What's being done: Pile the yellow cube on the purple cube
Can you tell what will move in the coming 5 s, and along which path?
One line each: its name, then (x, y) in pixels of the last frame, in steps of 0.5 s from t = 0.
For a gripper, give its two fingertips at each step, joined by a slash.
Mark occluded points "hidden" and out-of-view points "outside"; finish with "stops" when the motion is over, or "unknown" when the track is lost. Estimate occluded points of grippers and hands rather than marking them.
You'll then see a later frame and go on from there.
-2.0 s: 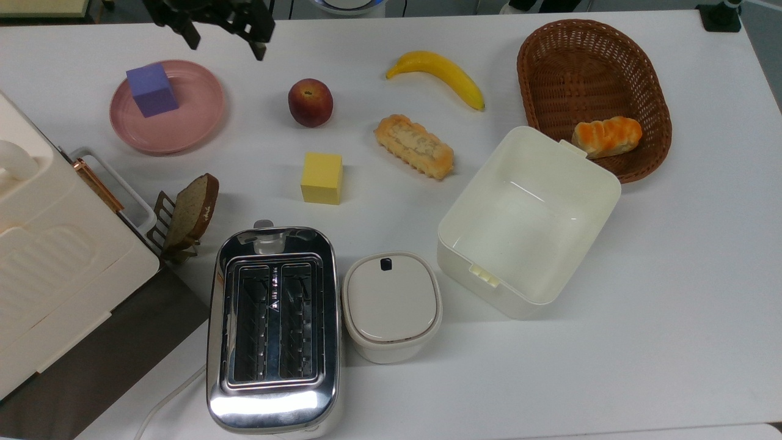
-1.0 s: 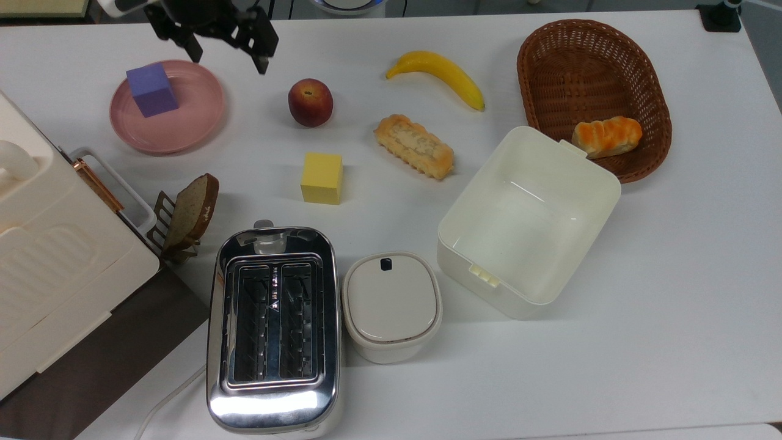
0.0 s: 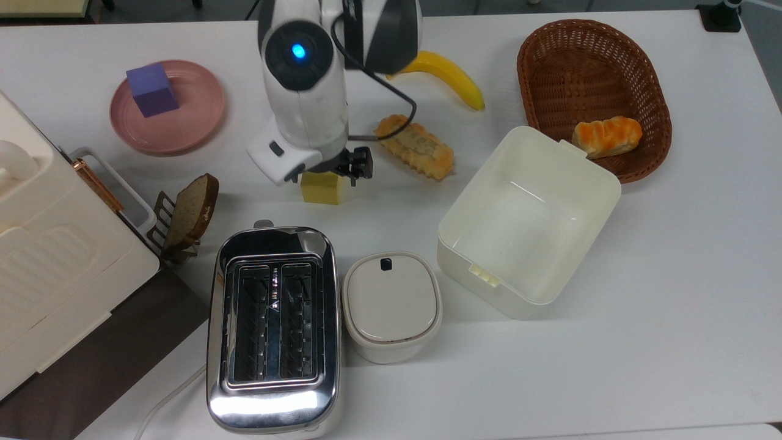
yellow cube: (321, 178) (319, 176) (263, 120) (153, 57) (123, 44) (136, 46) (154, 34) (160, 31) stops
gripper: (297, 176)/(351, 179) (296, 190)/(344, 192) (267, 131)/(302, 132) (139, 71)/(173, 73) (105, 60)/(136, 60) (98, 64)/(147, 64) (95, 62)/(145, 61) (105, 54)/(154, 50) (114, 40)/(162, 34) (98, 21)/(149, 17) outside/(143, 6)

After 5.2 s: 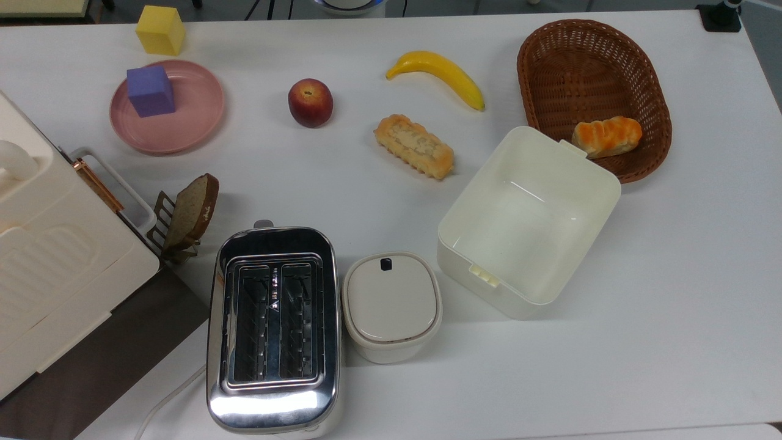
yellow cube: (160, 31) (160, 31) (160, 31) (160, 31) (160, 31) (159, 30) (158, 30) (158, 34) (148, 29) (141, 45) (150, 78)
gripper: outside outside outside outside (114, 3)/(164, 11) (122, 11)/(172, 18) (133, 17)/(174, 23) (140, 24)/(169, 28) (130, 12)/(157, 15) (129, 37)/(157, 40) (123, 50)/(152, 54)

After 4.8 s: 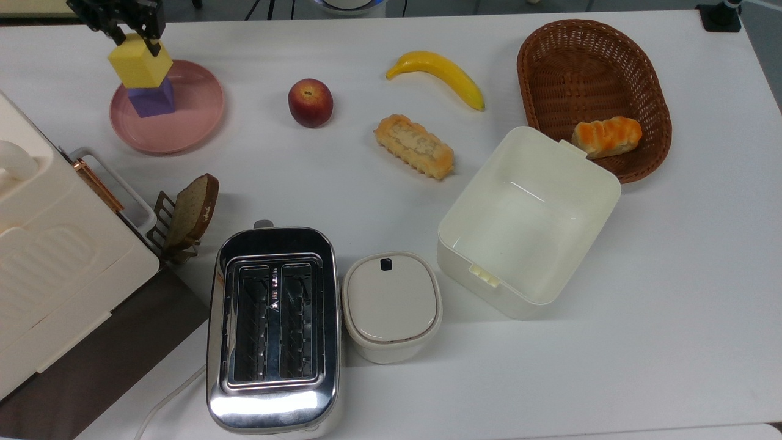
yellow cube: (141, 61) (161, 95) (165, 118) (165, 121) (165, 121) (170, 122) (147, 98) (128, 72) (132, 66) stops
gripper: (126, 48)/(154, 52) (111, 44)/(159, 51) (109, 44)/(160, 51) (126, 75)/(179, 78) (136, 115)/(190, 115) (157, 129)/(190, 128) (133, 112)/(166, 112) (107, 76)/(139, 76) (117, 74)/(148, 72) (108, 72)/(154, 70) (90, 55)/(146, 52)

